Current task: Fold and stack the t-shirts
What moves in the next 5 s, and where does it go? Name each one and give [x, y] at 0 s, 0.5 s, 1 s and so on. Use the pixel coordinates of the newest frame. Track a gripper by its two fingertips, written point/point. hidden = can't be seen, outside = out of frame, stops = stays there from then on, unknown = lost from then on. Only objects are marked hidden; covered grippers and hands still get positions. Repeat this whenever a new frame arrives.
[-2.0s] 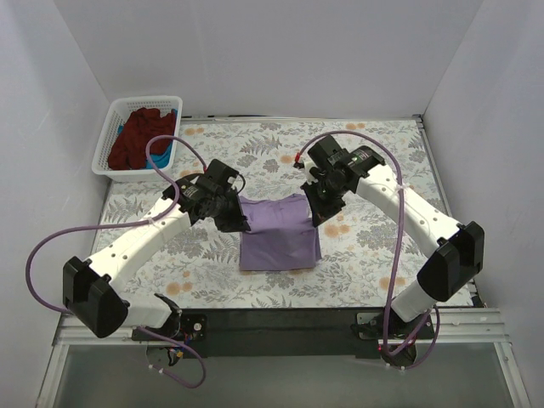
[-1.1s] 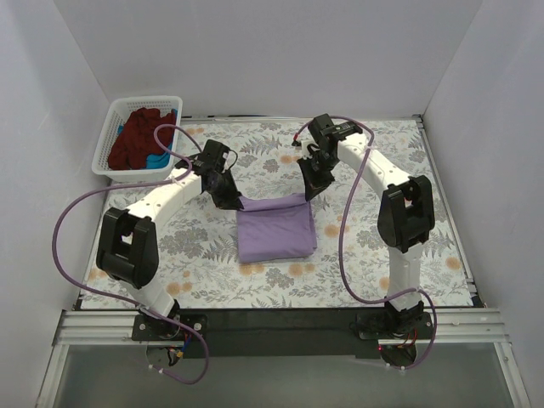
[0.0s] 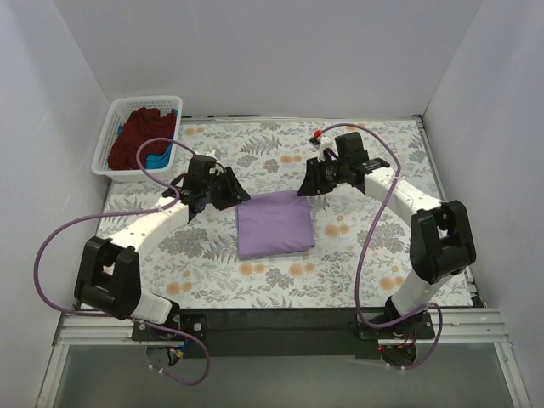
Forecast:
purple t-shirt: [275, 224] [275, 224] [275, 223] [275, 222] [278, 222] [280, 222] [281, 222] [281, 222] [282, 219] [299, 206] [336, 181]
robot's left gripper: [241, 201]/[250, 197] [256, 195]/[259, 192] [249, 184]/[254, 179] [260, 238]/[266, 234] [249, 255]/[254, 250] [236, 237]/[249, 228] [239, 238]/[253, 230] [240, 238]/[254, 231] [239, 238]/[253, 231] [210, 196]/[226, 191] [202, 202]/[218, 198]
robot's right gripper: [298, 193]/[303, 191] [289, 189]/[292, 190] [296, 182]/[299, 184] [284, 238]/[287, 239] [295, 245]/[298, 247] [305, 220]/[315, 220] [321, 229]/[337, 228] [307, 237]/[322, 237] [306, 235]/[307, 235] [341, 202]/[341, 202] [406, 149]/[408, 149]

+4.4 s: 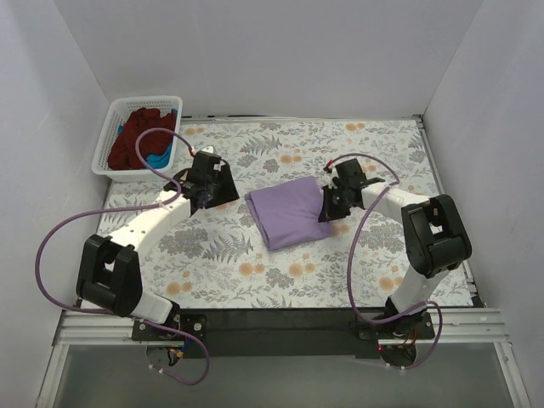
purple t-shirt: [289, 212] [326, 187] [364, 162] [388, 148] [393, 147] [397, 145] [401, 142] [405, 140] [405, 140] [403, 140] [400, 141]
robot's left gripper: [223, 201]/[238, 196] [203, 204]/[218, 199] [202, 204]/[218, 200] [203, 204]/[218, 200] [203, 204]/[219, 200] [204, 206]/[219, 201] [204, 208]/[220, 204] [205, 209]/[220, 204] [205, 208]/[220, 203] [203, 200]/[218, 196] [174, 185]/[193, 175]
robot's right gripper: [322, 219]/[322, 219] [388, 161]/[388, 161] [404, 144]/[420, 142] [358, 159]/[373, 157] [361, 168]/[365, 167] [373, 161]/[373, 161] [380, 157]/[380, 157] [381, 154]/[381, 154] [364, 156]/[369, 155] [361, 149]/[373, 146] [404, 163]/[443, 164]

